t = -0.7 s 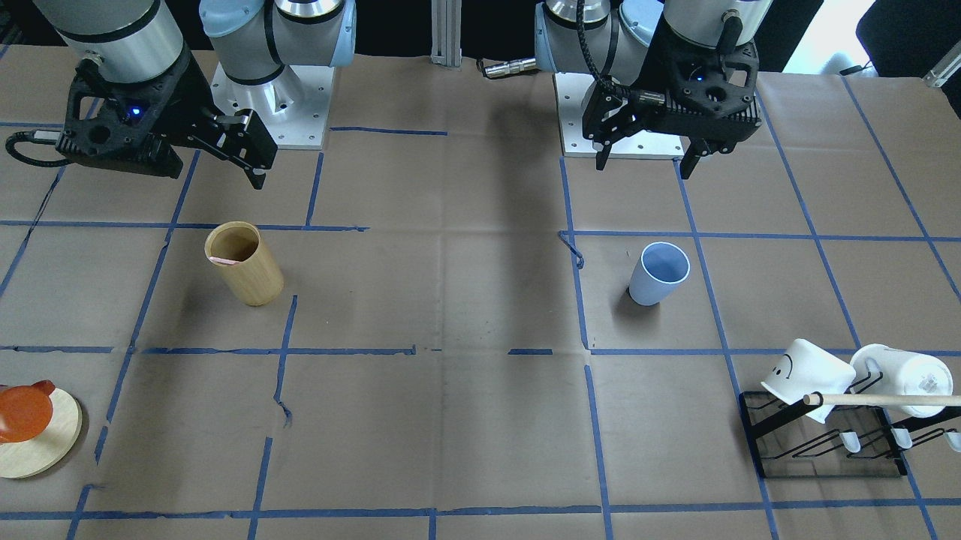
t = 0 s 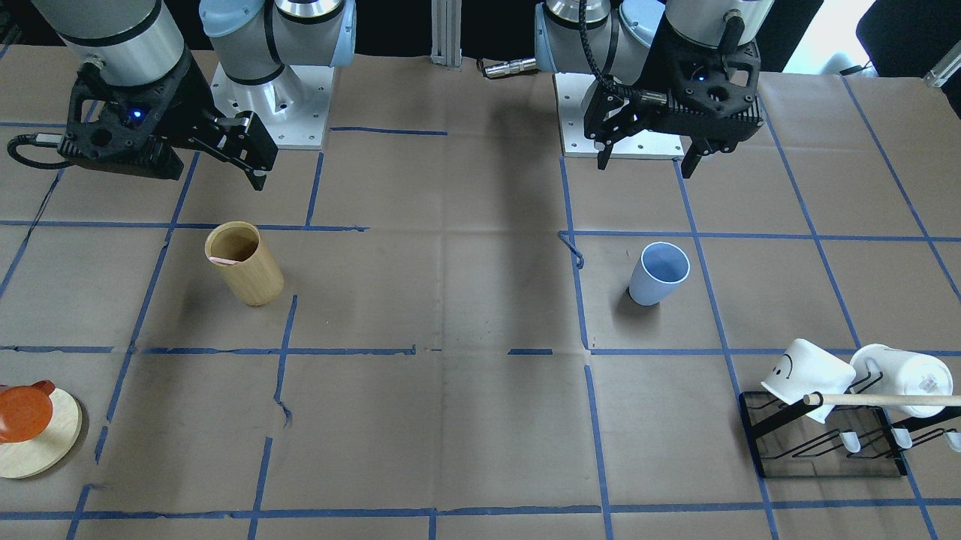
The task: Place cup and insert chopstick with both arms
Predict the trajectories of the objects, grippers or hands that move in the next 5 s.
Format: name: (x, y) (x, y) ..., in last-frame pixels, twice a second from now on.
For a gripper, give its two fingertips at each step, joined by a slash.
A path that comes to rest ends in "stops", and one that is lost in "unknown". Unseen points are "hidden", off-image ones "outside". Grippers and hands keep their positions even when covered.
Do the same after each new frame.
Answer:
light blue cup: (658, 274) (658, 274) (658, 274) (655, 276) (647, 281) (639, 286) (570, 301) (475, 320) (447, 326) (442, 326) (438, 327)
pink chopstick: (239, 268) (239, 268) (239, 268) (239, 268) hidden hidden hidden (223, 251) (195, 219) (202, 217) (210, 215)
robot's left gripper: (681, 173)/(604, 165) (694, 172)/(620, 165) (685, 210)/(623, 203) (667, 245)/(615, 239) (647, 261)/(617, 258) (632, 266)/(629, 266) (562, 282)/(559, 282) (445, 309)/(442, 309) (424, 317)/(421, 317) (454, 313)/(409, 315) (577, 253)/(507, 248)
robot's right gripper: (260, 189)/(184, 179) (232, 202)/(154, 194) (191, 225)/(116, 217) (237, 264)/(169, 258) (258, 265)/(194, 260) (249, 264)/(204, 261) (221, 264)/(217, 263) (188, 247)/(184, 247) (146, 195)/(141, 194) (147, 179)/(141, 179) (161, 199)/(156, 199)

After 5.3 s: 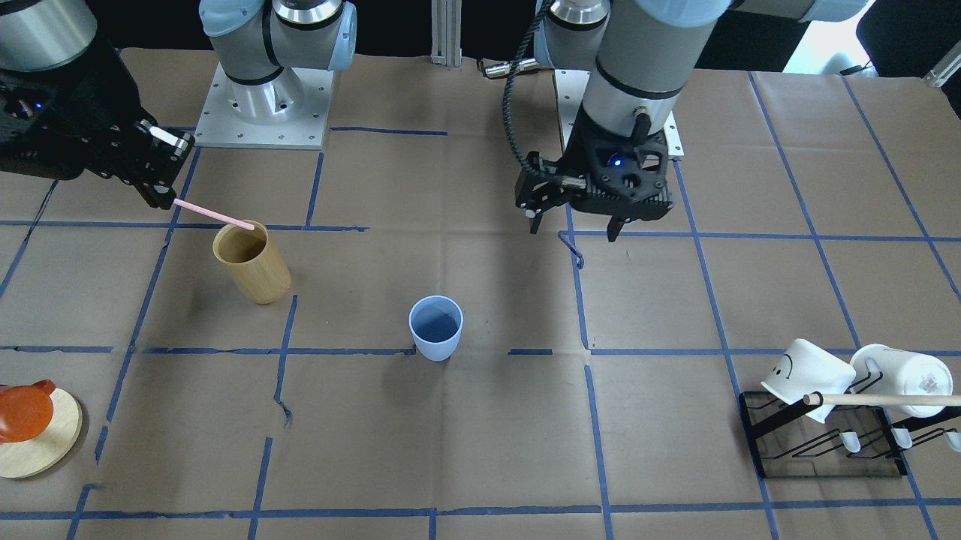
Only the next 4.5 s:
pink chopstick: (213, 214) (294, 244) (374, 274) (431, 295) hidden hidden hidden hidden (429, 342) (429, 342)
robot's left gripper: (627, 215)/(555, 207) (659, 181)/(586, 174) (669, 177)/(596, 172) stops
robot's right gripper: (191, 214)/(186, 213) (325, 228)/(320, 227) (410, 247)/(405, 246) (410, 291)/(406, 290) (413, 305)/(409, 304) (418, 323)/(413, 322) (435, 333)/(411, 327) (426, 312)/(352, 298) (320, 253)/(237, 243) (266, 217)/(189, 207)

